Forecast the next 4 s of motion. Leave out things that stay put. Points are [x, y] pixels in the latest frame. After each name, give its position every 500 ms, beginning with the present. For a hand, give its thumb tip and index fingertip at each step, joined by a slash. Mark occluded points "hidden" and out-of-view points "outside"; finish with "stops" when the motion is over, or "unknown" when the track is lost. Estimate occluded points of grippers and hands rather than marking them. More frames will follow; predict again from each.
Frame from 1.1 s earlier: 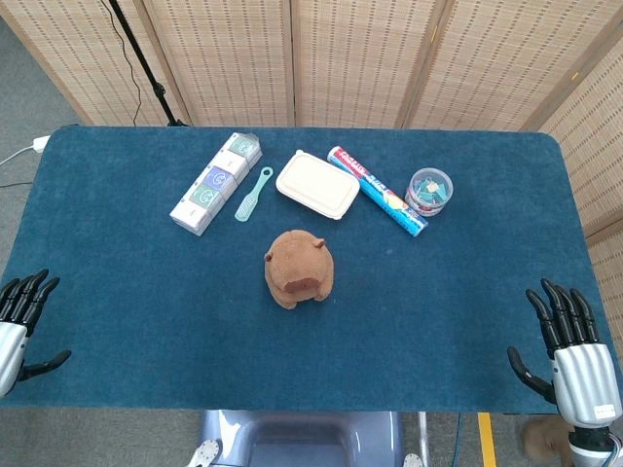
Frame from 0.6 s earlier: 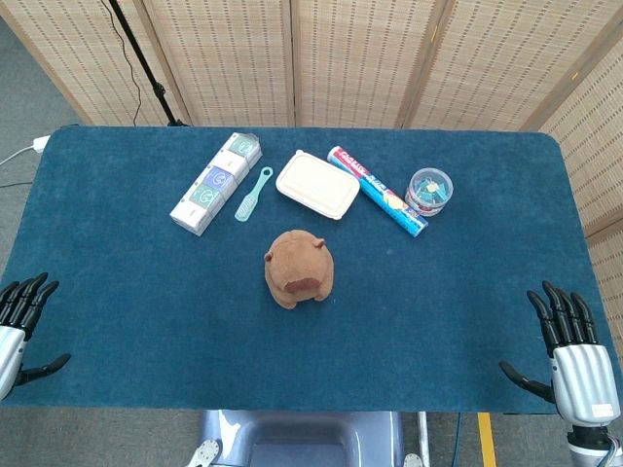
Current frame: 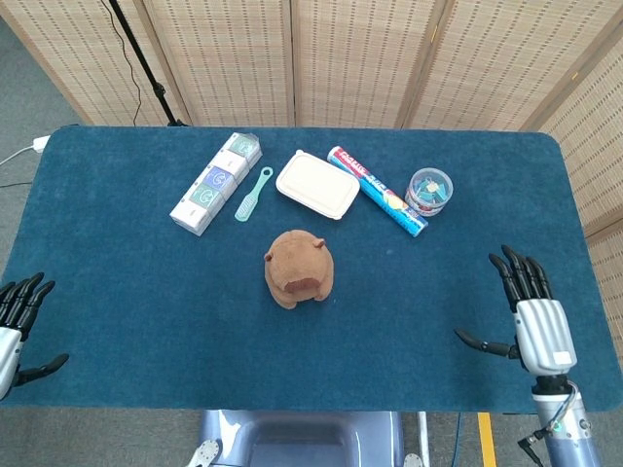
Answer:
left robot hand: [68, 355]/[55, 282] [65, 353]/[48, 279] [63, 353]/[45, 279] [60, 351]/[42, 277] [60, 351]/[41, 277] stops
right robot hand: [456, 330]/[490, 255] [400, 277]/[432, 198] [324, 250]/[350, 171] [275, 254]/[299, 187] [254, 263]/[276, 199] [250, 271]/[268, 208] [257, 272]/[276, 212] [256, 269]/[277, 209] [265, 252]/[287, 184]

